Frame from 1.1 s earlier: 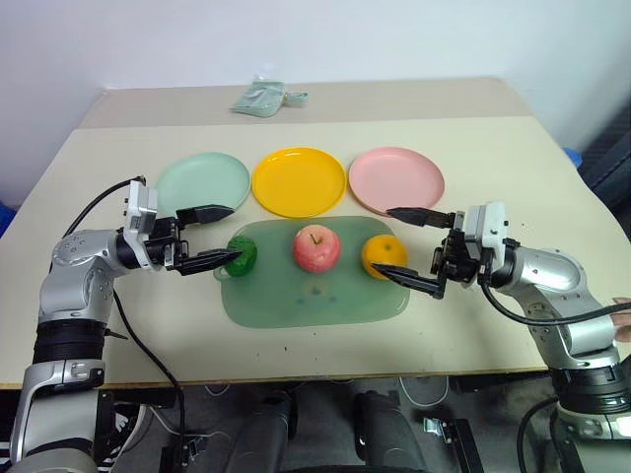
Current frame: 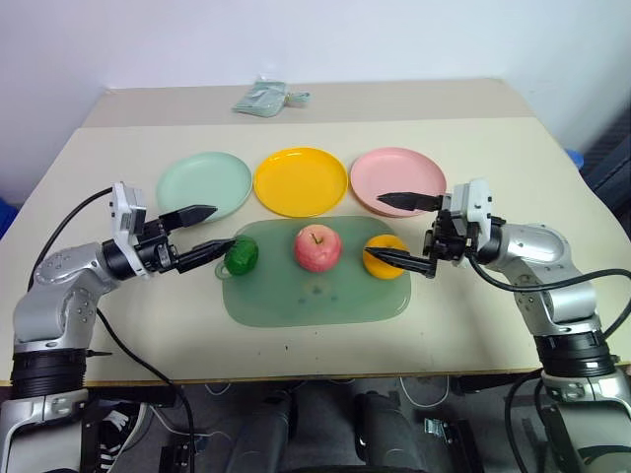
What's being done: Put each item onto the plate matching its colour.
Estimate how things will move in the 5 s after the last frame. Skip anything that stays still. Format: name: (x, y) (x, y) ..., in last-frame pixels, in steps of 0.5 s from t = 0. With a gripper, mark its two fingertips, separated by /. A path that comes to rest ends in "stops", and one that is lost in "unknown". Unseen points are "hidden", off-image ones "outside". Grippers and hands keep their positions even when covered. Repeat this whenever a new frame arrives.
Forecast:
green lime: (241, 255) (241, 255) (241, 255) (242, 254) (223, 221) (190, 177) (195, 184) (212, 188) stops
left gripper: (218, 208)/(237, 240) (222, 212)/(243, 239) (231, 229)/(253, 251) (240, 245)/(263, 262) (219, 214)/(239, 226) (185, 173)/(207, 181) (181, 174)/(206, 182) (205, 175)/(230, 195) (249, 190)/(259, 227) (252, 204)/(256, 243) (247, 205)/(255, 244)
right gripper: (377, 197)/(364, 248) (369, 201)/(360, 253) (366, 206)/(359, 259) (364, 212)/(359, 266) (363, 197)/(354, 251) (363, 177)/(347, 228) (366, 168)/(345, 215) (373, 183)/(354, 228) (380, 212)/(366, 255) (381, 228)/(365, 262) (373, 229)/(360, 259)

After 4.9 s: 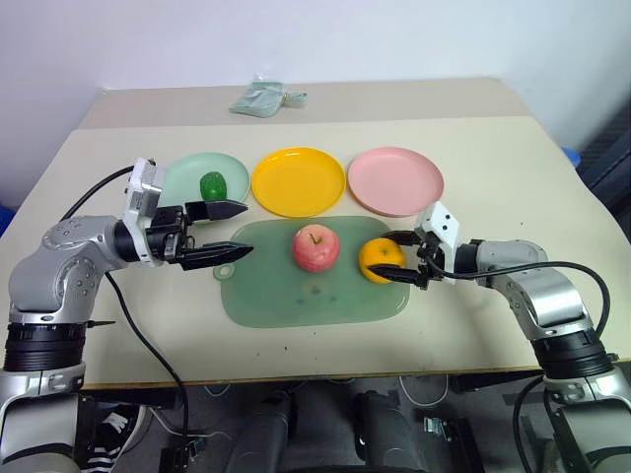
green lime: (213, 187) (207, 189) (200, 191) (196, 191) (195, 192) (197, 192) (200, 192) stops
orange: (382, 260) (347, 222) (313, 183) (295, 189) (290, 193) (292, 194) stops
red apple: (317, 247) (311, 248) (306, 248) (302, 248) (301, 248) (304, 248) (306, 249) (308, 249) (344, 186) (390, 169) (376, 158)
left gripper: (248, 207)/(254, 247) (240, 196)/(256, 232) (232, 185)/(257, 217) (230, 189)/(253, 222) (231, 200)/(247, 237) (228, 213)/(241, 250) (233, 218)/(245, 255) (237, 223)/(248, 261) (238, 200)/(255, 236) (265, 189)/(288, 226) (257, 186)/(280, 223)
right gripper: (380, 236)/(367, 267) (347, 203)/(332, 228) (315, 171)/(298, 188) (308, 167)/(283, 194) (314, 167)/(292, 203) (310, 186)/(290, 226) (308, 207)/(290, 243) (307, 227)/(290, 260) (348, 161)/(324, 189) (397, 151)/(372, 168) (362, 129)/(335, 165)

